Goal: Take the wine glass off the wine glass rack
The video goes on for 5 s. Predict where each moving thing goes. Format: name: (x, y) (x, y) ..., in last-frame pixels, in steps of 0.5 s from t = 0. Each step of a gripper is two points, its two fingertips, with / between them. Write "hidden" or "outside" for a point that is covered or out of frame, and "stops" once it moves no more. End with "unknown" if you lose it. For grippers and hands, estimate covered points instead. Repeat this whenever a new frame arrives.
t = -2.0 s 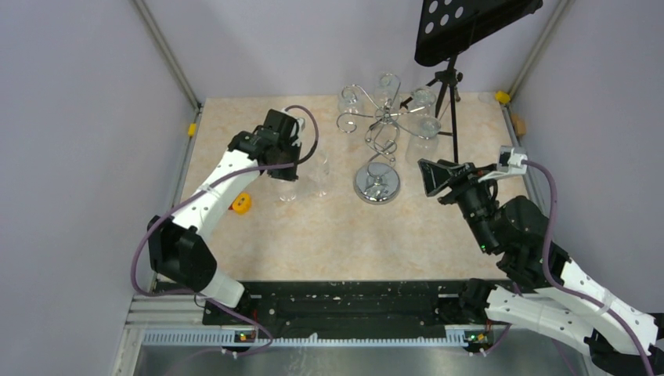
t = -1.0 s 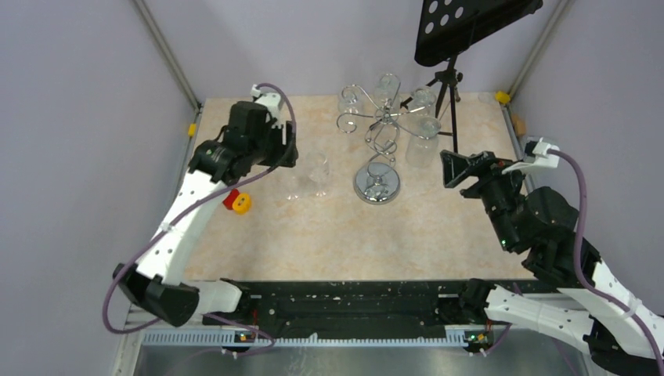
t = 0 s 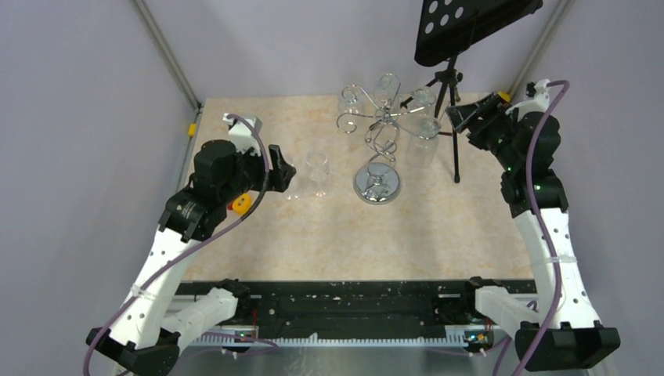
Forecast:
clear patterned wine glass: (423, 142) (423, 142) (423, 139) (425, 132) (430, 136) (423, 140) (415, 133) (420, 124) (424, 119) (428, 122) (432, 130)
robot's right gripper: (448, 108)/(464, 119) (436, 119)/(441, 125) (435, 121)/(437, 124) (436, 120)/(436, 120) (442, 124)/(442, 124) (435, 122)/(435, 122) (424, 122)/(424, 122) (431, 114)/(431, 114) (435, 112)/(435, 112) (436, 108)/(436, 108) (440, 109)/(440, 109)

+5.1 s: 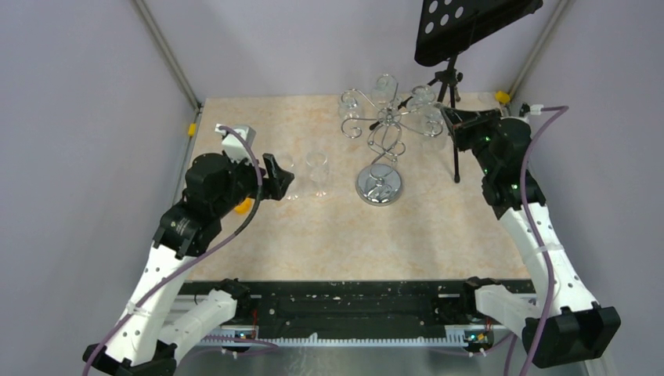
clear patterned wine glass: (433, 132) (450, 142) (455, 162) (437, 153) (419, 154) (350, 176) (343, 163) (346, 164) (343, 172) stops
robot's left gripper: (267, 169)/(292, 174) (267, 168)/(291, 172) (287, 165)/(307, 170) (329, 162)/(334, 168) (347, 158)/(344, 160) (335, 157)/(335, 162) (321, 162)/(322, 170) (329, 170)/(322, 180) (324, 181)/(316, 191) (328, 179)/(322, 185) (327, 181)/(326, 182)
robot's right gripper: (444, 110)/(444, 110) (462, 123)/(462, 123) (471, 147)/(471, 147) (453, 143)/(453, 143) (448, 139)/(448, 139) (365, 166)/(365, 166) (367, 154)/(367, 154) (382, 153)/(382, 153) (386, 155)/(386, 155) (386, 155)/(386, 155) (386, 154)/(381, 154)

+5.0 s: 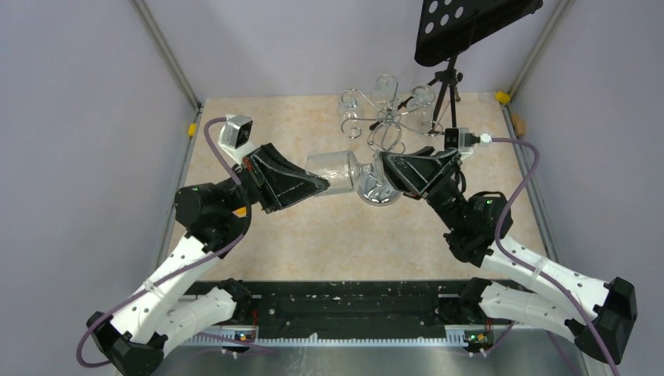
clear patterned wine glass: (341, 172) (302, 143) hidden (247, 182) (253, 185) stops
robot's left gripper: (326, 182)/(326, 183) (286, 142)/(287, 142) (237, 161)/(238, 160) (258, 174)/(258, 174) (260, 181)/(261, 180) (259, 179)/(265, 176) (251, 172)/(265, 165) (258, 143)/(278, 133) (311, 102)/(319, 90) (336, 105)/(344, 92) (341, 102)/(346, 91)
robot's right gripper: (388, 154)/(378, 153) (396, 151)/(393, 154) (406, 153)/(406, 157) (424, 158)/(422, 162) (432, 160)/(430, 165) (435, 162)/(433, 168) (434, 163)/(433, 168) (442, 152)/(453, 156) (423, 164)/(436, 164) (412, 165)/(422, 168) (392, 165)/(401, 168)

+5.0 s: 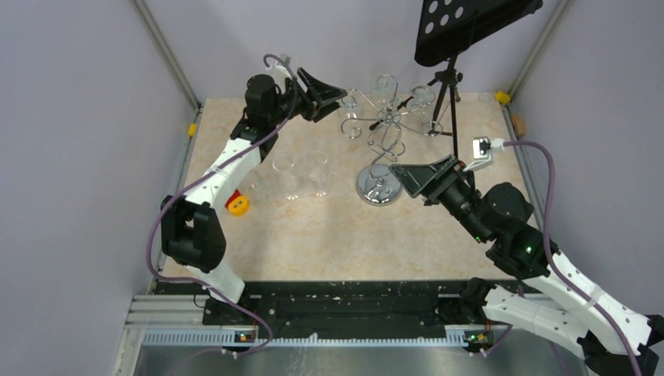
clear patterned wine glass: (350, 108) (350, 108) (346, 107) (344, 109) (349, 101) (357, 99) (358, 105) (342, 112) (327, 119) (320, 131) (323, 131)
robot's left gripper: (341, 102)/(346, 91) (343, 100)/(344, 99) (339, 98)/(339, 97) (339, 92)/(339, 91) (342, 87)/(342, 87) (352, 88)/(352, 87) (354, 95)/(354, 94) (346, 100)/(346, 100) (322, 103)/(323, 102) (313, 117)/(313, 116) (308, 118)/(308, 117)
robot's right gripper: (391, 165)/(401, 168) (383, 164)/(392, 168) (380, 162)/(389, 166) (393, 160)/(400, 164) (398, 155)/(408, 156) (399, 155)/(408, 156) (399, 154)/(408, 156) (399, 156)/(412, 159) (407, 161)/(417, 164) (397, 170)/(405, 171) (372, 172)/(376, 171)

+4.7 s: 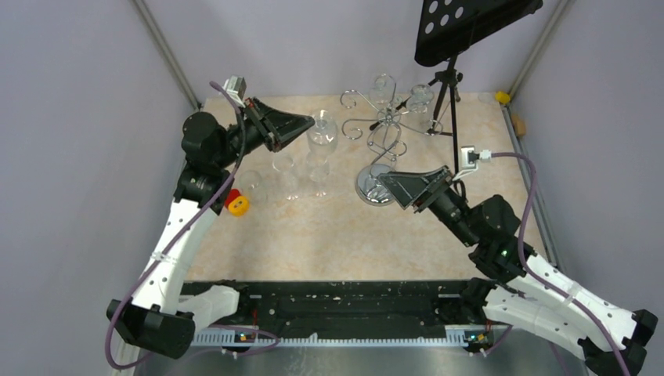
clear patterned wine glass: (323, 135) (323, 128) (323, 138) (323, 140) (327, 143) (341, 140) (327, 149) hidden hidden hidden hidden
robot's left gripper: (312, 118)/(312, 118) (298, 116)/(298, 115) (287, 124)/(287, 123) (286, 127)/(285, 127) (294, 129)/(282, 125) (304, 136)/(299, 133) (225, 145)/(254, 134) (137, 166)/(170, 145) (124, 171)/(156, 149) stops
robot's right gripper: (380, 174)/(388, 172) (367, 168)/(367, 166) (361, 152)/(353, 141) (343, 153)/(338, 148) (350, 159)/(349, 159) (353, 153)/(353, 153) (337, 157)/(337, 157) (276, 202)/(276, 202) (264, 229)/(264, 229) (253, 229)/(253, 229) (250, 229)/(253, 226)

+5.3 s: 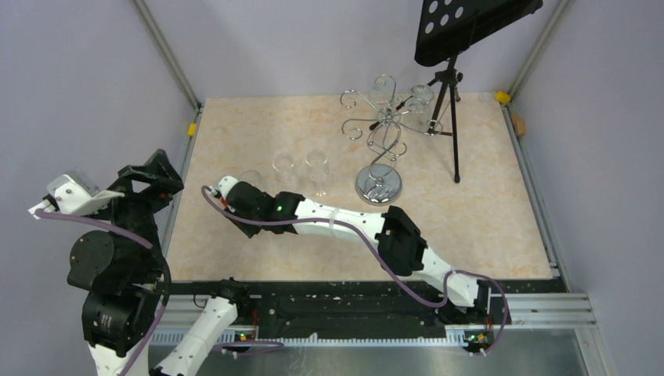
robot's left gripper: (128, 169)/(161, 147) (132, 163)/(165, 143) (175, 144)/(206, 135) (220, 128)/(248, 128) (296, 96)/(314, 90) (339, 70)/(348, 57) (358, 81)/(364, 67) (371, 82)/(372, 77) (373, 79)/(374, 75) (374, 78)/(374, 78) (377, 68)/(377, 68)
robot's right gripper: (242, 228)/(246, 222) (233, 224)/(240, 214) (242, 205)/(249, 197) (314, 178)/(323, 172) (399, 135)/(415, 134) (407, 141)/(422, 141) (401, 144)/(416, 145) (395, 147)/(409, 147) stops

